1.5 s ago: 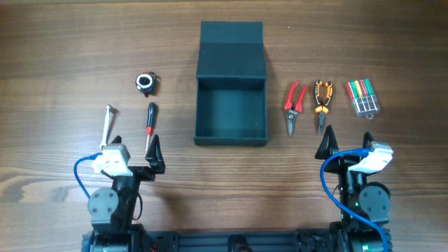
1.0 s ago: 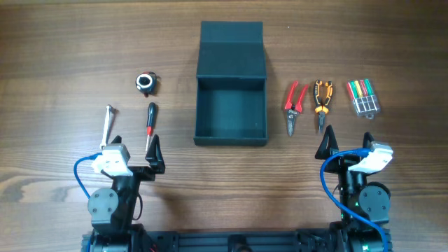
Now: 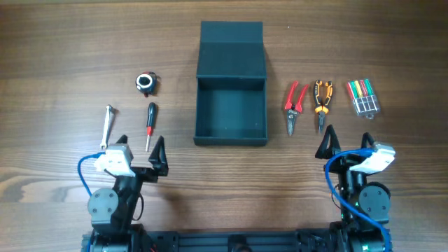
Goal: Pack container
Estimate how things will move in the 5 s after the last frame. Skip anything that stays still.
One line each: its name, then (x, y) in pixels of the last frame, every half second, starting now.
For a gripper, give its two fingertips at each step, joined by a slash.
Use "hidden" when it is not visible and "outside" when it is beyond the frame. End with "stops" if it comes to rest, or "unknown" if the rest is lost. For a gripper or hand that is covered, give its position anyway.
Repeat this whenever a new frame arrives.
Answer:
multicolored screwdriver set in clear case: (363, 98) (363, 98) (363, 98) (363, 98) (364, 98) (363, 99) (367, 94) (326, 74) (256, 87) (227, 104) (226, 104)
robot's left gripper: (127, 136)/(161, 138) (123, 129)/(155, 124) (103, 97)/(137, 86) stops
robot's right gripper: (331, 127)/(363, 134) (327, 117)/(360, 126) (328, 58)/(369, 63) (359, 75)/(394, 75) (348, 97)/(378, 90) (348, 95)/(371, 92) (349, 95)/(370, 95) (329, 75)/(350, 72) (224, 94)/(232, 70) (220, 115)/(221, 94) (216, 113)/(219, 86)

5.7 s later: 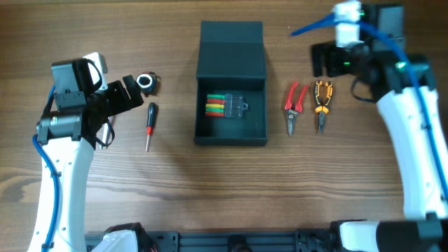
orange and black pliers: (322, 104) (322, 104) (322, 106) (323, 108) (316, 103) (276, 84) (238, 108) (229, 113) (228, 125) stops
robot's right gripper: (313, 55)/(353, 47) (323, 91)/(344, 98) (323, 92)/(340, 99) (330, 98)/(332, 99) (333, 98)/(336, 98) (260, 73)/(261, 71) (222, 89)/(223, 86) (222, 101)/(223, 99) (224, 111)/(227, 106) (241, 74)/(253, 63) (303, 97)/(318, 103)

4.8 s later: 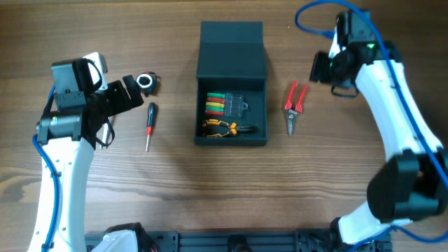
red-handled snips: (294, 106) (295, 107) (297, 108) (299, 110) (279, 102) (242, 100) (228, 112) (227, 117) (232, 121) (232, 123) (233, 125)
robot's right gripper: (312, 72)/(329, 76) (300, 98)/(313, 105) (300, 101)/(310, 107) (304, 106)/(306, 107) (296, 62)/(298, 62) (235, 99)/(235, 97) (221, 107)/(221, 105) (217, 110)/(217, 108) (226, 117)/(227, 114) (229, 124)/(231, 107) (250, 56)/(273, 40)

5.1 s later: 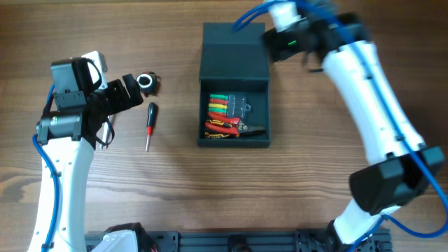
black and white tape measure: (146, 83) (146, 83) (146, 83) (146, 83) (146, 83) (146, 83) (146, 81) hidden hidden hidden (253, 95)
robot's left gripper: (103, 96)/(137, 85) (113, 98)/(144, 85) (112, 76)/(144, 67) (132, 74)/(162, 78) (135, 80)/(163, 83) (140, 86)/(157, 89) (143, 82)/(157, 84) (204, 69)/(218, 79) (255, 96)/(259, 112) (252, 87)/(256, 104) (211, 70)/(238, 96)
robot's right gripper: (267, 44)/(293, 31) (362, 30)/(392, 39) (360, 50)/(387, 67) (363, 41)/(390, 57) stops

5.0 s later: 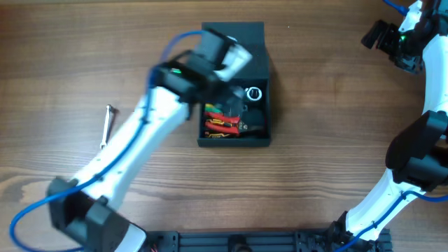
silver wrench: (107, 127) (107, 127) (107, 127) (108, 127) (111, 126) (118, 120) hidden hidden hidden (252, 118) (252, 118)
robot's left gripper: (201, 71)/(230, 95) (107, 114)/(134, 106) (94, 110)/(121, 104) (105, 110)/(122, 110) (113, 115)/(115, 114) (129, 87)/(130, 87) (253, 109)/(254, 111) (247, 124)/(249, 140) (205, 75)/(219, 89) (137, 104)/(155, 101) (149, 114)/(166, 112)

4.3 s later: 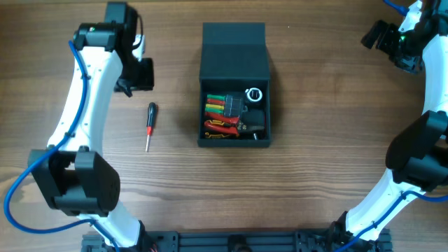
black and red screwdriver: (150, 126) (150, 126) (150, 126) (150, 126) (151, 114) hidden hidden (242, 113) stops
robot's left gripper: (135, 86)/(150, 86) (144, 117)/(163, 115) (152, 113)/(166, 112) (151, 117)/(165, 119) (155, 118)/(156, 118) (211, 72)/(212, 74) (239, 104)/(241, 114) (224, 79)/(230, 88) (168, 41)/(168, 41) (188, 58)/(188, 58) (192, 68)/(192, 68)
robot's right gripper: (363, 41)/(390, 57) (363, 41)/(390, 57) (363, 40)/(390, 57) (363, 40)/(390, 57) (363, 40)/(390, 57) (363, 40)/(390, 57) (363, 40)/(390, 57) (363, 40)/(390, 57) (362, 16)/(381, 40) (313, 38)/(313, 38) (264, 62)/(264, 62)

